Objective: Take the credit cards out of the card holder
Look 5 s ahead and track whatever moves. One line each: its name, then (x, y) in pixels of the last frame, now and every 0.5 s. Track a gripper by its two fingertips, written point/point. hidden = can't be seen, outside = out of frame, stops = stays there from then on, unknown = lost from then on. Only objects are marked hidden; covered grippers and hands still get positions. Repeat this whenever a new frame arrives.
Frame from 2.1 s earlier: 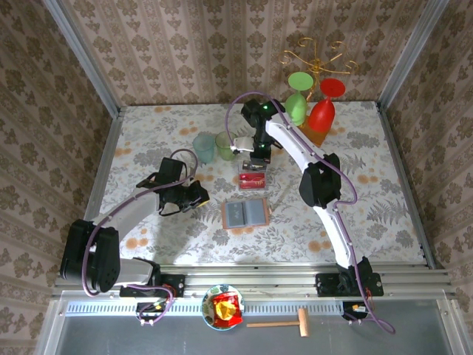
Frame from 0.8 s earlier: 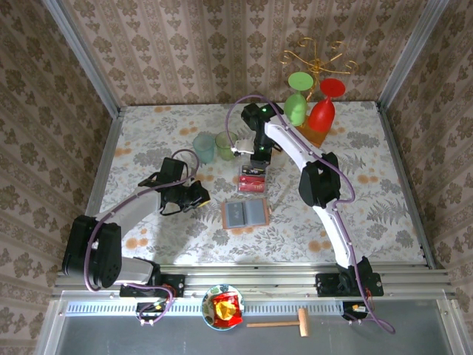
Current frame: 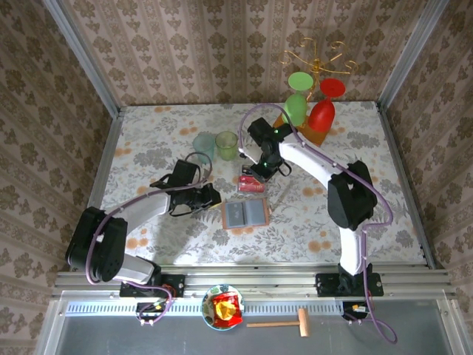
robot's left gripper: (220, 201)/(221, 201) (224, 209)/(224, 209) (223, 215)/(223, 215) (224, 215)/(224, 215) (224, 215)/(224, 215) (224, 215)/(224, 215) (224, 213)/(224, 213) (229, 206)/(232, 204) (231, 207)/(237, 204) (228, 211)/(234, 207) (231, 209)/(234, 207)
robot's right gripper: (259, 179)/(262, 176) (243, 197)/(243, 197) (235, 208)/(239, 208) (233, 211)/(239, 212) (235, 213)/(241, 214) (236, 212)/(242, 213) (241, 211)/(247, 213) (239, 210)/(244, 212) stops

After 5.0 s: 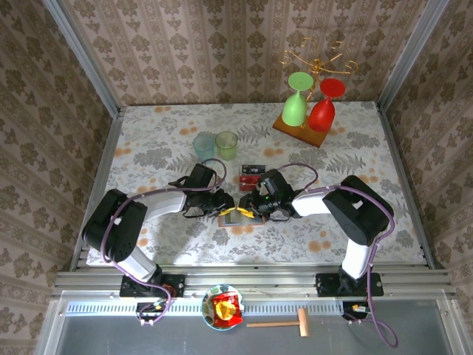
brown card holder with clear sleeves: (242, 212) (244, 212) (259, 210) (261, 210) (261, 210) (258, 210) (252, 211) stops
black credit card: (233, 213) (234, 212) (251, 212) (252, 212) (252, 211) (248, 210) (243, 211) stops
robot's left gripper: (231, 209)/(234, 207) (231, 208)/(237, 205) (242, 200)/(249, 196) (243, 206)/(250, 202) (242, 208)/(249, 204) (235, 210)/(242, 206) (229, 209)/(236, 204) (231, 211)/(238, 206) (233, 216)/(239, 211) stops
robot's right gripper: (238, 207)/(242, 210) (244, 205)/(248, 208) (256, 199)/(261, 202) (255, 202)/(258, 205) (259, 203)/(262, 205) (260, 217)/(264, 218) (252, 220)/(257, 222) (248, 209)/(253, 211) (244, 208)/(249, 209) (247, 210)/(252, 211) (250, 210)/(254, 211)

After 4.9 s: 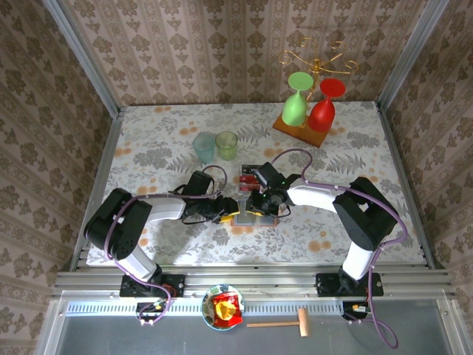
robot's left gripper: (233, 216)/(239, 211) (232, 211)/(239, 207) (238, 203)/(245, 199) (237, 205)/(244, 201) (238, 207)/(245, 203) (244, 204)/(250, 200) (251, 200)/(258, 196) (259, 205)/(269, 200) (260, 205)/(271, 200) (261, 205)/(272, 200) (246, 194)/(256, 189)
robot's right gripper: (249, 209)/(254, 211) (252, 209)/(256, 211) (251, 209)/(255, 211) (250, 209)/(254, 211) (250, 209)/(254, 212) (251, 207)/(255, 210) (266, 198)/(270, 200) (275, 197)/(279, 199) (275, 199)/(280, 201) (276, 201)/(280, 203) (257, 213)/(261, 215)

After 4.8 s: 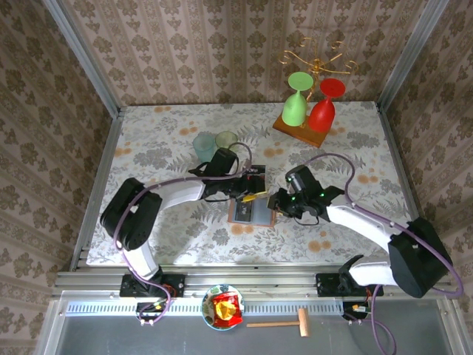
robot's left gripper: (257, 196)/(266, 191) (234, 198)/(244, 193) (232, 199)/(242, 193) (236, 202)/(243, 198) (237, 212)/(240, 210) (237, 213)/(239, 212) (236, 213)/(239, 212) (236, 213)/(238, 212) (236, 212)/(238, 211) (240, 206)/(242, 205) (233, 206)/(236, 205)
robot's right gripper: (269, 206)/(273, 208) (250, 219)/(255, 221) (256, 220)/(262, 221) (256, 217)/(261, 218) (249, 207)/(253, 208) (248, 208)/(253, 210) (248, 209)/(253, 211) (251, 208)/(256, 210) stops

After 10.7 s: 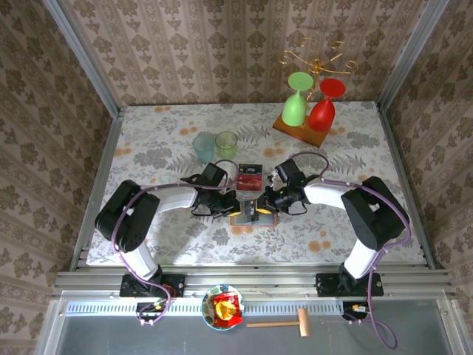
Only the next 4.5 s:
black credit card: (251, 211) (257, 211) (259, 212) (254, 212) (255, 211) (254, 208) (253, 197) (255, 179) (253, 168) (251, 167)
robot's left gripper: (239, 212)/(239, 212) (239, 212)/(239, 212) (238, 213)/(238, 213) (236, 211)/(238, 210) (231, 208)/(233, 206) (227, 204)/(229, 202) (219, 202)/(221, 201) (214, 200)/(216, 198) (213, 194)/(216, 192) (212, 192)/(215, 190)
robot's right gripper: (257, 208)/(258, 209) (262, 207)/(264, 208) (263, 207)/(264, 208) (255, 209)/(258, 209) (258, 211)/(259, 212) (258, 206)/(258, 206) (257, 202)/(257, 202) (259, 178)/(259, 178) (257, 161)/(257, 161) (256, 163)/(256, 163)

